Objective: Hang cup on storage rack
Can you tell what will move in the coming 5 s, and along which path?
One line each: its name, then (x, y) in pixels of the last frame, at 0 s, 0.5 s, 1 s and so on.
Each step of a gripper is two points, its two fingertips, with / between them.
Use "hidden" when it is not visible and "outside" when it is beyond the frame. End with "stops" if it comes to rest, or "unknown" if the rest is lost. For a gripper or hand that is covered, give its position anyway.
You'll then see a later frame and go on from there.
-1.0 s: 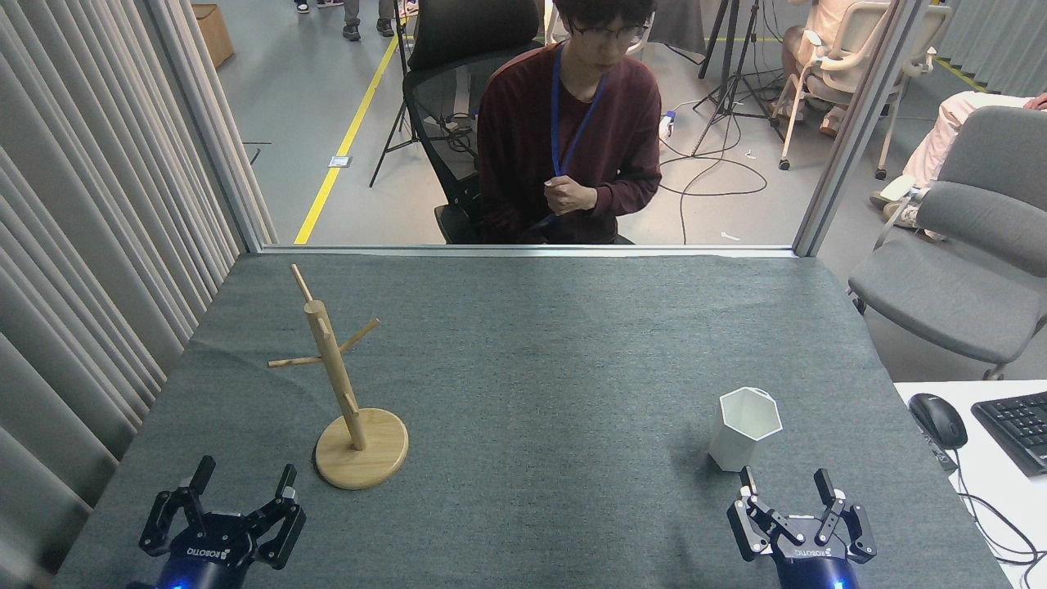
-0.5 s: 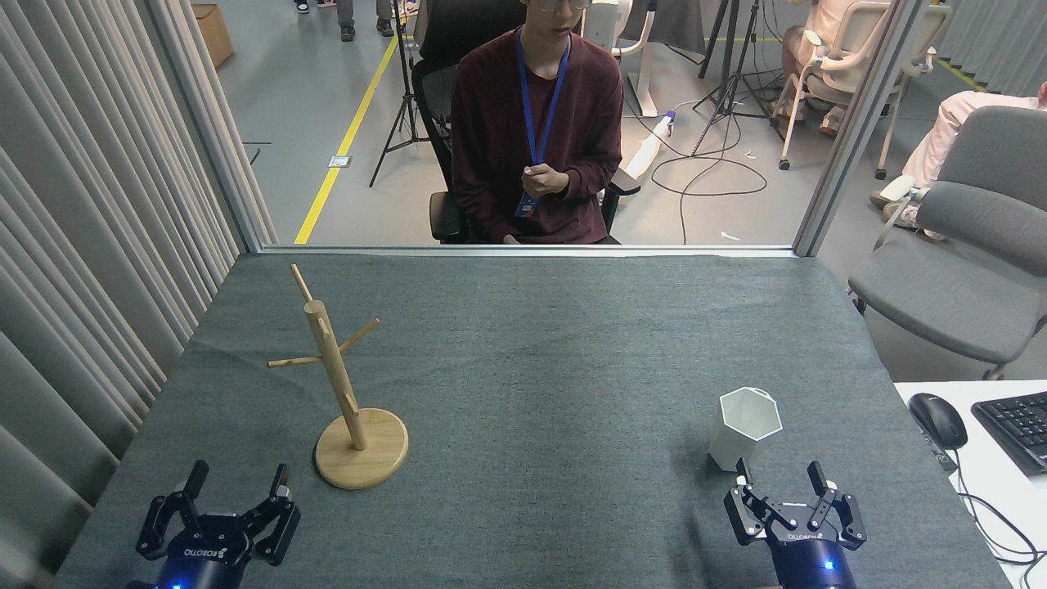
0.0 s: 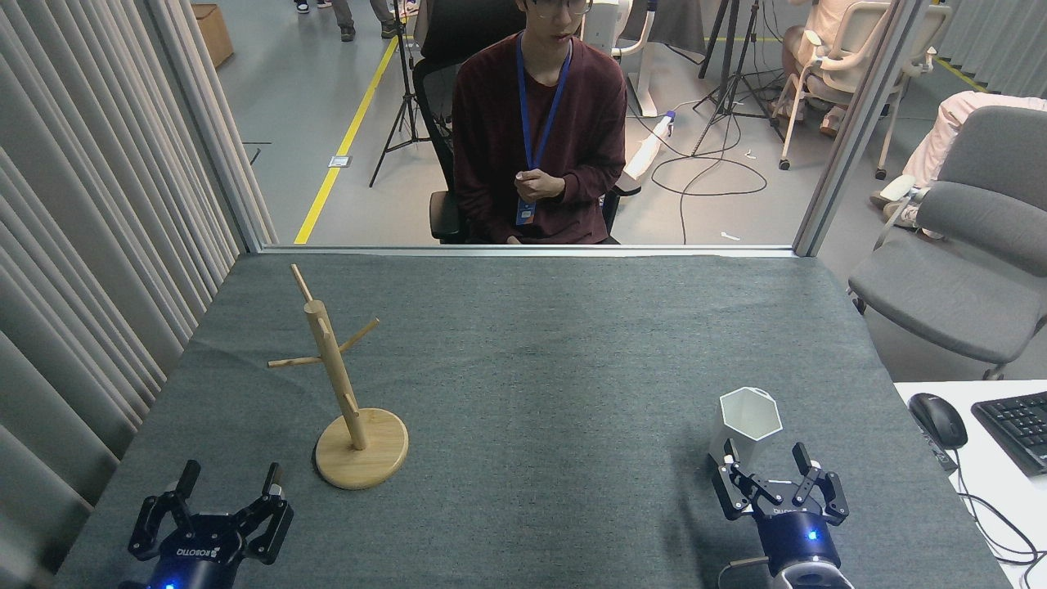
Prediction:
white hexagonal cup: (744, 429) (744, 429) (744, 421) (730, 387) (638, 408) (539, 430) (510, 457) (490, 478) (484, 481) (483, 476) (435, 464)
robot's left gripper: (200, 459)/(275, 461) (199, 459)/(273, 460) (199, 457)/(274, 459) (278, 473)/(345, 489) (393, 458)/(455, 493) (459, 466)/(518, 511) (463, 467)/(522, 512) (472, 465)/(517, 500) (477, 461)/(512, 487) (478, 460)/(513, 487) (437, 448)/(475, 471)
robot's right gripper: (792, 442)/(729, 441) (777, 424)/(716, 424) (761, 419)/(720, 419) (746, 374)/(701, 379) (645, 408)/(599, 420) (549, 425)/(500, 446) (525, 451)/(473, 476) (505, 470)/(452, 499) (513, 474)/(441, 515) (561, 406)/(482, 433) (683, 427)/(612, 433)

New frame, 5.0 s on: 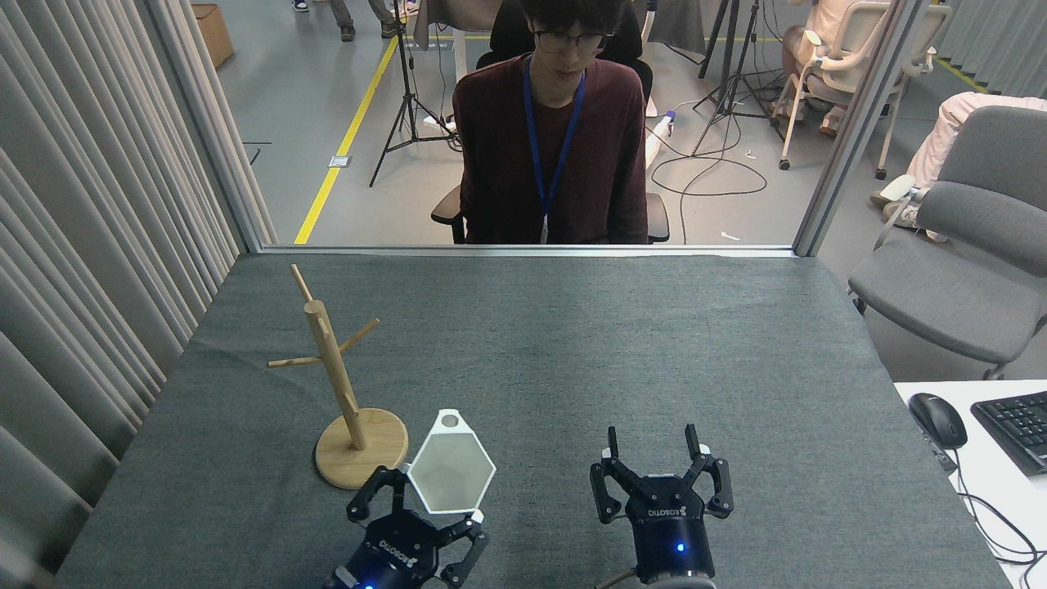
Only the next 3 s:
white hexagonal cup: (450, 466) (298, 437) (238, 402) (269, 400) (289, 397) (304, 400) (309, 402)
robot's left gripper: (446, 450)/(483, 474) (231, 400)/(279, 414) (209, 381)/(253, 398) (255, 376)/(293, 395) (272, 371)/(332, 407) (277, 387)/(337, 422) (215, 423)/(290, 443)
robot's right gripper: (683, 422)/(612, 427) (675, 440)/(606, 450) (676, 444)/(607, 455) (679, 446)/(610, 456) (683, 447)/(615, 458) stops

